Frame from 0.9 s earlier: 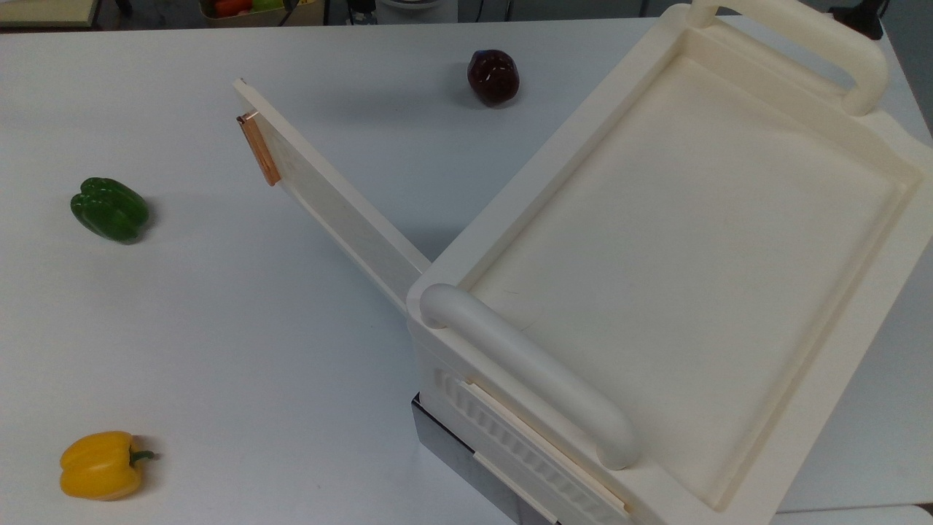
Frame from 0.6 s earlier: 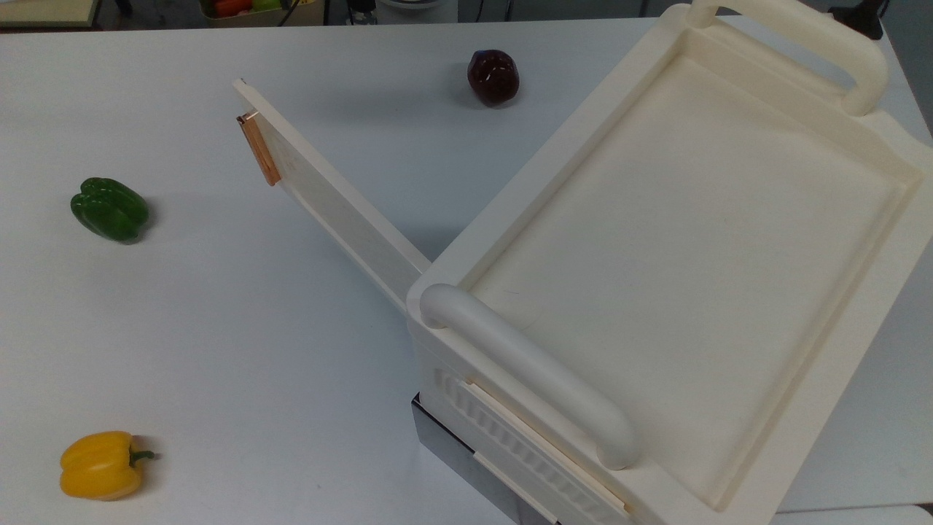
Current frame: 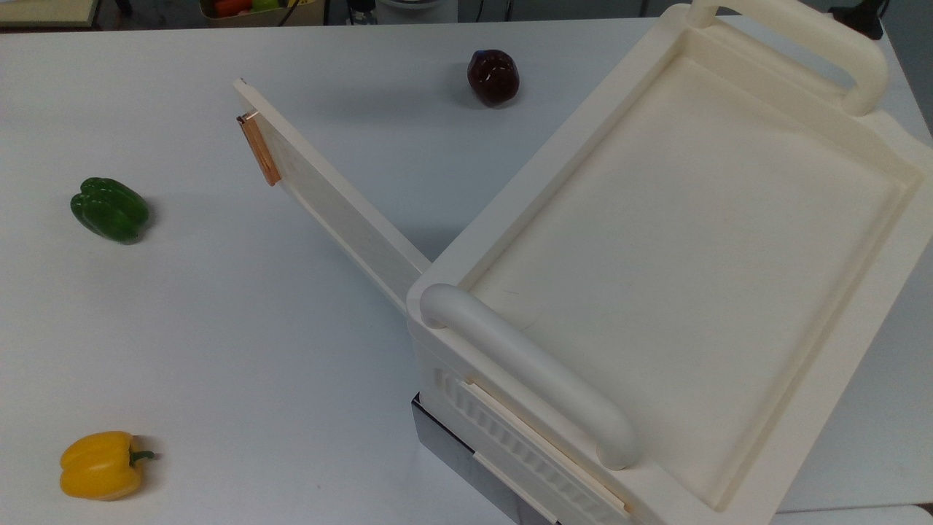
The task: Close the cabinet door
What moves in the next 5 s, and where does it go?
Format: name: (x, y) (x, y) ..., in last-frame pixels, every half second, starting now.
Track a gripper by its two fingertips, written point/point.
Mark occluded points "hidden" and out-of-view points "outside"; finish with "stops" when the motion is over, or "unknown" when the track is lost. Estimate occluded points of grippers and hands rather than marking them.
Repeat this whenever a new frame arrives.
white cabinet door with copper handle: (340, 213) (340, 213) (340, 213) (340, 213) (340, 213) (340, 213) (358, 207) (438, 183) (506, 175) hidden hidden
gripper: outside/(285, 4) outside outside outside (194, 28)/(195, 28) (123, 88)/(124, 88) (167, 168)/(168, 168) (254, 213)/(255, 212) (364, 203)/(364, 202) (479, 195)/(480, 195) (565, 183)/(566, 183)

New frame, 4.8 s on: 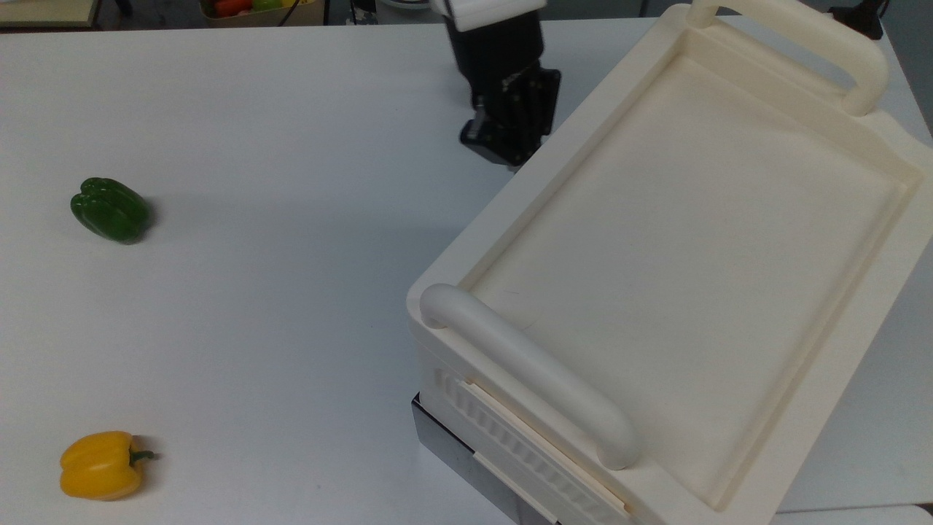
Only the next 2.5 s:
gripper: (533, 188)/(534, 188) (575, 182)/(575, 181) (555, 177)/(556, 177) (394, 104)/(403, 101) (302, 79)/(355, 72) (245, 55)/(323, 55)

